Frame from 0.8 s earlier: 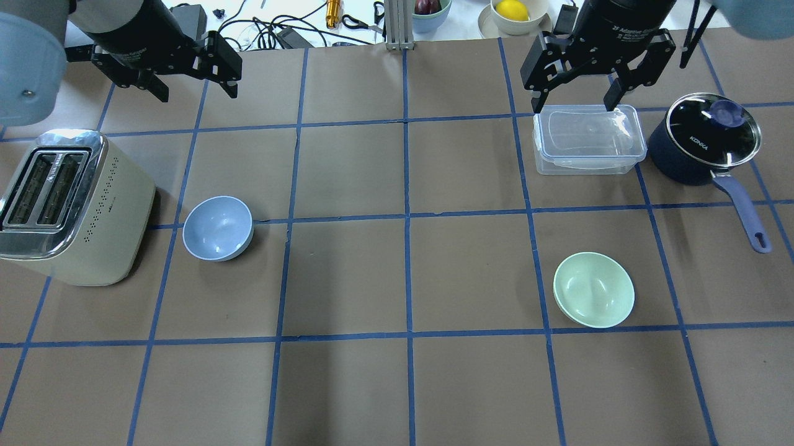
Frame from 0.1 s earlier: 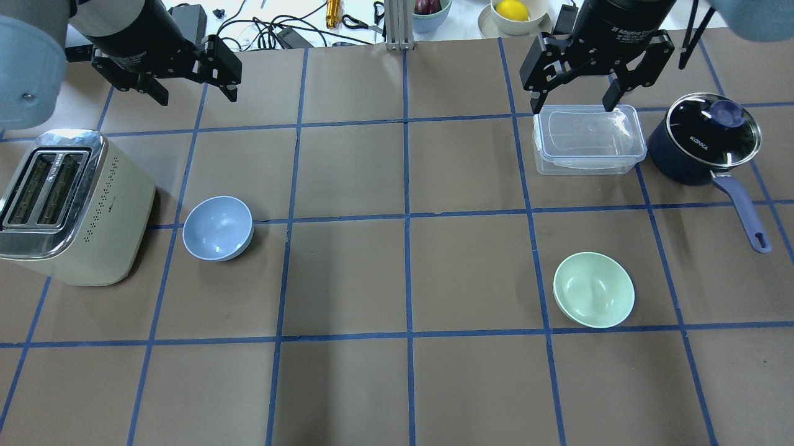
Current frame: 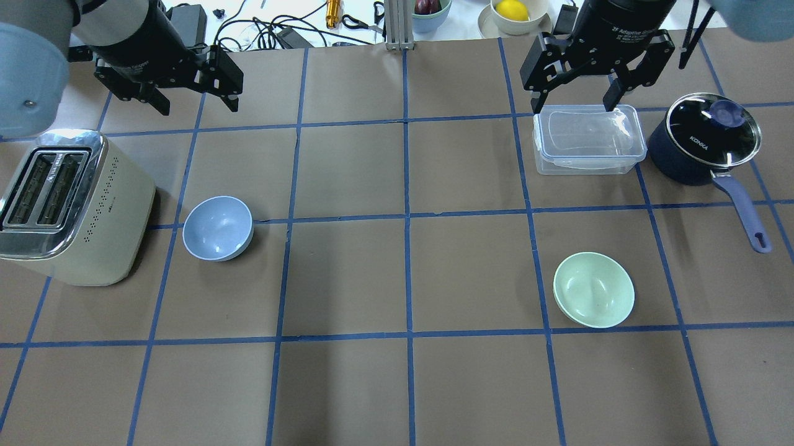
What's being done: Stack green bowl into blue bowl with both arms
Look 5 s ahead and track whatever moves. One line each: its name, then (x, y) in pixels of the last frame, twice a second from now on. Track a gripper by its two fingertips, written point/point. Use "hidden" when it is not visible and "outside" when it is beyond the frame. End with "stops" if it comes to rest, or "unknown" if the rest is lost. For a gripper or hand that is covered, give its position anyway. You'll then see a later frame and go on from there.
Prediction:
blue bowl: (218, 228) (218, 228) (218, 228) (218, 228) (219, 225) (254, 218) (364, 223) (393, 230) (403, 234) stops
green bowl: (593, 290) (593, 290) (593, 290) (593, 290) (593, 290) (593, 290) (593, 290) (593, 290) (593, 290) (591, 286) (577, 260)
robot's left gripper: (171, 111)/(233, 107) (199, 181)/(254, 178) (221, 223)/(269, 222) (225, 228)/(269, 230) (245, 227)/(260, 228) (291, 214)/(293, 214) (398, 210)/(400, 210) (429, 225)/(431, 225) (415, 206)/(442, 204) (323, 151)/(377, 157) (206, 123)/(266, 131)
robot's right gripper: (537, 108)/(604, 107) (539, 109)/(606, 108) (539, 110)/(606, 109) (540, 112)/(606, 111) (542, 118)/(608, 117) (554, 127)/(619, 127) (596, 174)/(654, 174) (620, 226)/(672, 227) (605, 275)/(650, 274) (622, 289)/(632, 288) (609, 263)/(612, 263)

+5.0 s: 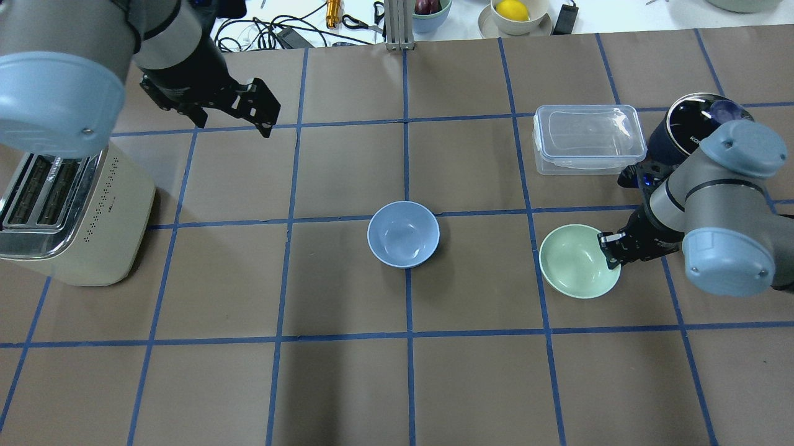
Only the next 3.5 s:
green bowl: (579, 261) (505, 223) (438, 205) (406, 220) (403, 228) stops
robot's left gripper: (209, 123)/(268, 131) (165, 113)/(228, 121) stops
robot's right gripper: (610, 265)/(613, 265) (547, 216)/(550, 216) (469, 213)/(472, 213) (439, 227)/(441, 227) (431, 225)/(445, 227) (436, 173)/(484, 178) (502, 126)/(563, 126) (567, 106)/(635, 106)

